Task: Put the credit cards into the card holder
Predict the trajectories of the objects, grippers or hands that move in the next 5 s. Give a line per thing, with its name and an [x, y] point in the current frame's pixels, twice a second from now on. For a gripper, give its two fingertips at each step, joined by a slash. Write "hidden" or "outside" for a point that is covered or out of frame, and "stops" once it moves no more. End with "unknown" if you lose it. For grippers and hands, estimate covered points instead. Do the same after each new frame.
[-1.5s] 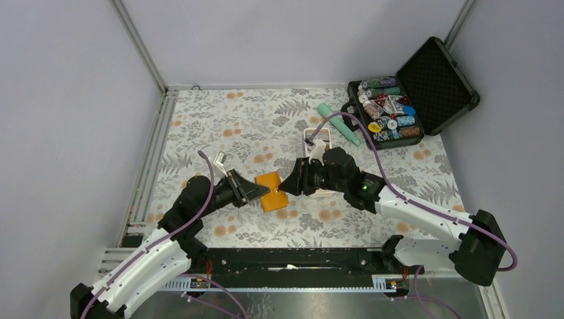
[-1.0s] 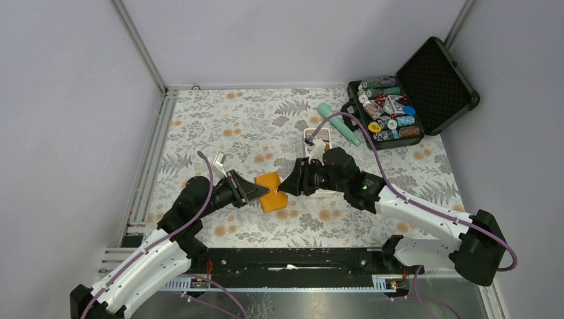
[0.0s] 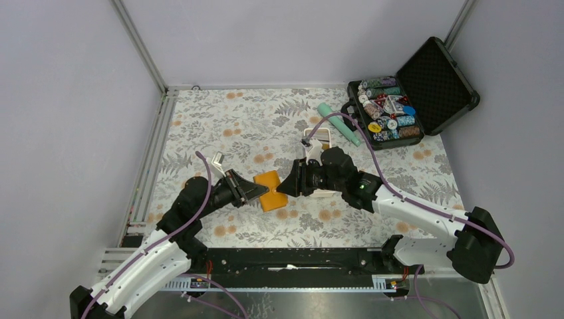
orange card holder: [271, 191] [271, 191] [271, 191] [274, 198] [277, 205] stops
robot's left gripper: [267, 188]/[268, 188] [267, 189]/[268, 188] [268, 189]/[268, 188] [271, 194]/[272, 193] [273, 205]/[274, 204] [272, 205]/[283, 200] [261, 203]/[274, 198] [265, 202]/[276, 199] stops
robot's right gripper: [277, 188]/[282, 186] [277, 188]/[282, 186] [278, 188]/[282, 187] [284, 193]/[286, 192] [291, 202]/[293, 201] [289, 204]/[295, 203] [283, 205]/[288, 203] [282, 206]/[287, 204] [281, 205]/[286, 203] [280, 203]/[284, 202] [279, 202]/[282, 201]

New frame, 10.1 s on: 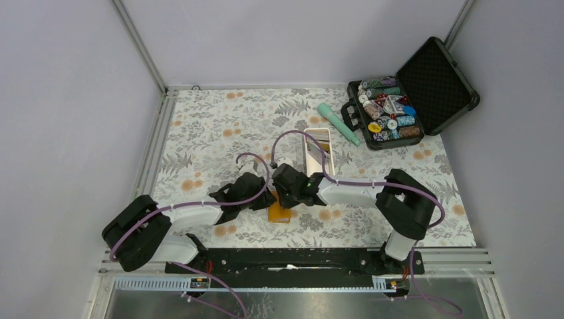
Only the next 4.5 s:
robot's left gripper: [270, 200]/[275, 199] [270, 200]/[275, 199] [271, 200]/[275, 199] [271, 200]/[275, 198] [271, 199]/[275, 198] [270, 201]/[275, 200] [269, 204]/[276, 202] [261, 208]/[273, 205] [250, 200]/[271, 194] [208, 175]/[228, 162]
robot's right gripper: [281, 203]/[283, 202] [281, 203]/[282, 202] [281, 202]/[282, 202] [281, 203]/[282, 203] [281, 203]/[282, 203] [280, 203]/[281, 203] [281, 206]/[285, 205] [285, 206]/[291, 204] [293, 199]/[307, 195] [330, 168]/[352, 169]

